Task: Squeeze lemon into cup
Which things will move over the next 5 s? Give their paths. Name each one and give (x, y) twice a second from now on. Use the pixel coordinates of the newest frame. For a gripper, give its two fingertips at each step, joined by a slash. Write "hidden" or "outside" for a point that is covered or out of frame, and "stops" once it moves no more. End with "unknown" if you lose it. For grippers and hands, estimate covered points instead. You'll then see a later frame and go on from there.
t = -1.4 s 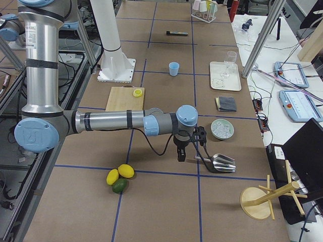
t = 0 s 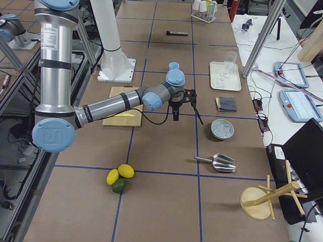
robot's right gripper: (175, 105)/(175, 119) (160, 91)/(158, 103) (145, 88)/(142, 98) (139, 89)/(136, 98) (138, 88)/(135, 98) (138, 88)/(135, 98) (139, 89)/(135, 98) (139, 90)/(136, 99) (140, 91)/(137, 99) (141, 91)/(139, 97) (142, 89)/(140, 95)

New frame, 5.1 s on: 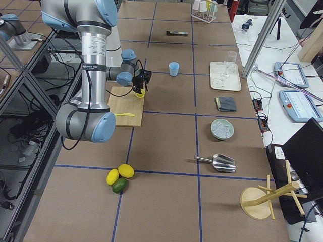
yellow lemon slice: (142, 91) (148, 84) (153, 76) (159, 69) (172, 63) (177, 62) hidden hidden hidden hidden hidden
robot's left gripper: outside/(181, 1) outside/(180, 1) outside/(180, 1) outside/(180, 1) outside/(180, 1) outside/(180, 1) outside/(180, 1) outside/(180, 1) (183, 1)/(181, 5) (184, 18)/(183, 21) (184, 28)/(184, 32)
robot's right gripper: (142, 89)/(140, 94) (144, 89)/(142, 93) (148, 80)/(146, 84) (158, 67)/(156, 72) (172, 61)/(170, 65) (178, 59)/(176, 63) (177, 60)/(174, 65) (175, 61)/(172, 67) (174, 60)/(170, 69) (174, 71)/(171, 80) (174, 78)/(172, 87)

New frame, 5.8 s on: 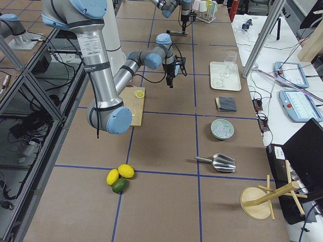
metal muddler with black tip: (177, 33) (180, 30) (183, 30) (186, 32) (185, 38) (184, 43) (182, 48) (181, 53) (180, 54) stops
robot's left gripper: (183, 32)/(183, 33) (186, 28)/(186, 30) (192, 23)/(192, 24) (194, 26)/(194, 27) (194, 27)/(193, 29) (188, 38)/(187, 40) (188, 42)/(187, 44) (186, 45)/(185, 47) (185, 50)/(184, 52) stops
robot's right gripper: (173, 78)/(172, 88) (174, 77)/(172, 86) (176, 75)/(174, 85) (178, 76)/(175, 86) (179, 81)/(176, 91) (178, 84)/(175, 94) stops

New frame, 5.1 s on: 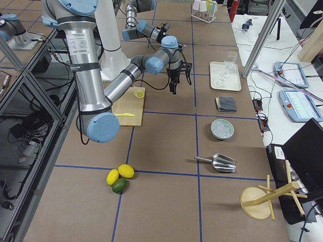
metal muddler with black tip: (178, 55) (184, 46) (191, 37) (187, 31) (179, 27) (174, 29) (174, 30) (175, 32) (175, 33) stops
robot's left gripper: (183, 48)/(182, 50) (186, 31)/(185, 33) (196, 30)/(195, 32) (200, 25)/(199, 27) (186, 26)/(186, 27) (180, 28)/(180, 30) (180, 29)/(180, 31) (181, 31)/(181, 32) (181, 32)/(181, 34) (181, 28)/(181, 33) (186, 13)/(184, 18)
robot's right gripper: (178, 84)/(175, 94) (178, 84)/(175, 94) (178, 84)/(175, 94) (178, 84)/(175, 94) (178, 85)/(175, 95) (178, 84)/(175, 94) (178, 84)/(175, 94) (178, 84)/(175, 94) (178, 84)/(175, 94) (178, 84)/(175, 94) (180, 91)/(178, 101)

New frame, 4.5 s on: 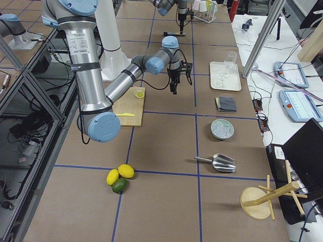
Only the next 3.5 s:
robot's left gripper: (181, 28)/(181, 33) (186, 13)/(184, 18) outside/(183, 3) outside outside stops
robot's right gripper: (178, 84)/(175, 94) (180, 91)/(178, 101) (186, 109)/(186, 122) (188, 134)/(191, 150) (188, 139)/(190, 154) stops

